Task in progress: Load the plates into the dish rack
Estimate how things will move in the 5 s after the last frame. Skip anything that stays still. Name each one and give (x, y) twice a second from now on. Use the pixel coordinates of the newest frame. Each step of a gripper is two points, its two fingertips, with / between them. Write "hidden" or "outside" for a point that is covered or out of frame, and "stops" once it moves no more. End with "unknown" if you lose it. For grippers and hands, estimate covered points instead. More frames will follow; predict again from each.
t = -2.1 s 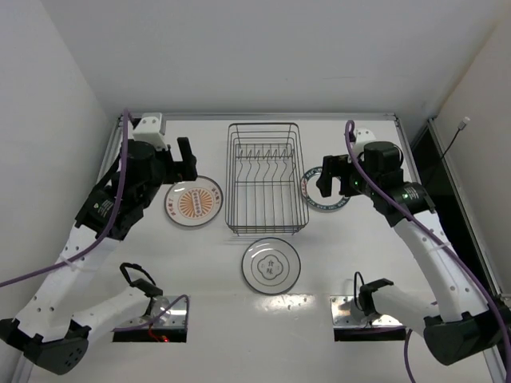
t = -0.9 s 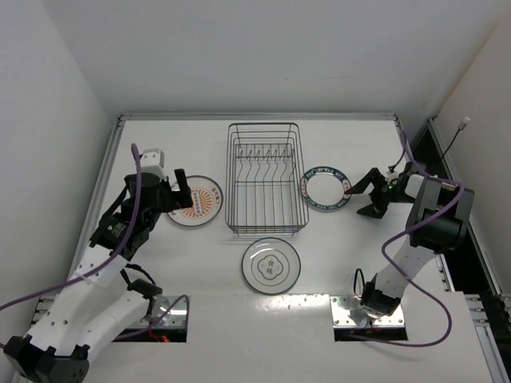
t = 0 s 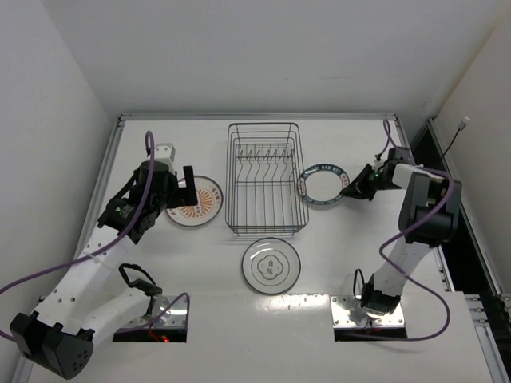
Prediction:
green-rimmed plate: (323, 184) (347, 135) (312, 134) (297, 146) (289, 155) stops
orange sunburst plate: (194, 201) (194, 201) (194, 201) (194, 201) (194, 201) (195, 200) (193, 192) (193, 169) (221, 153) (255, 159) (287, 145)
robot's left gripper: (164, 191)/(194, 190) (162, 192)/(193, 191) (153, 193)/(184, 190) (150, 199)/(181, 194) (154, 203)/(184, 196) (166, 226)/(185, 209) (184, 212)/(184, 212) (164, 173)/(164, 173) (200, 169)/(200, 169) (218, 181)/(224, 176) (192, 183)/(214, 175)
robot's right gripper: (343, 193)/(343, 193) (369, 140)/(369, 140) (327, 140)/(327, 140) (309, 142)/(309, 142) (294, 156)/(304, 156) (287, 139)/(317, 140) (313, 156)/(332, 156) (297, 162)/(307, 161) (262, 164)/(275, 166) (269, 163)/(269, 163) (314, 126)/(315, 126)

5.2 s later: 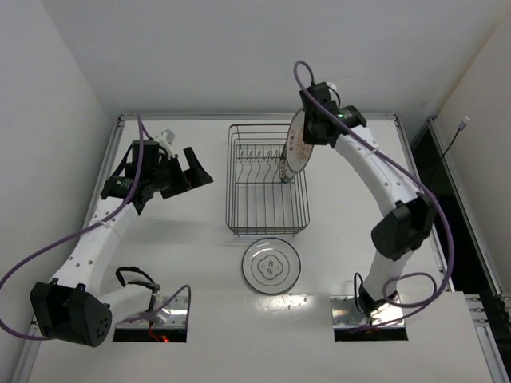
orange sunburst plate: (300, 140) (289, 153) stops
robot's left gripper: (189, 187)/(212, 179) (187, 190)/(210, 181) (188, 195)/(211, 188) (213, 256)/(225, 243) (227, 267)/(242, 261) (237, 275)/(252, 270) (252, 273)/(255, 272) (251, 265)/(253, 264) (239, 271)/(254, 262) (250, 271)/(261, 262) (260, 273)/(260, 273)
robot's right gripper: (313, 138)/(313, 139) (300, 149)/(301, 149) (291, 156)/(302, 154) (309, 185)/(334, 184) (318, 210)/(342, 210) (321, 204)/(345, 203) (328, 206)/(353, 206) (329, 207)/(353, 207) (329, 209)/(353, 209) (323, 207)/(347, 206) (326, 209)/(351, 208)

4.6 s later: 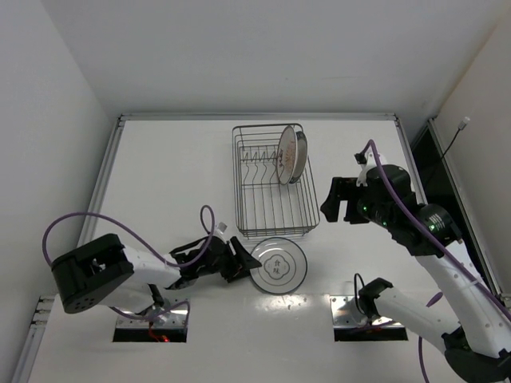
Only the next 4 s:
white plate with black characters: (277, 266) (278, 263) (284, 245) (285, 233) (284, 194) (287, 165) (284, 150) (279, 154) (281, 157)
robot's left gripper: (253, 271)/(261, 265) (258, 272)/(258, 272) (258, 250)/(258, 250) (259, 239)/(259, 239) (250, 232)/(270, 227) (221, 226)/(249, 223) (207, 224)/(236, 221) (201, 219)/(230, 216) (197, 209)/(228, 206)
robot's right gripper: (323, 207)/(348, 206) (326, 209)/(351, 208) (308, 221)/(327, 220) (303, 219)/(304, 219) (300, 187)/(301, 187) (309, 138)/(309, 138) (289, 133)/(289, 133) (280, 146)/(282, 146) (289, 138)/(320, 135)

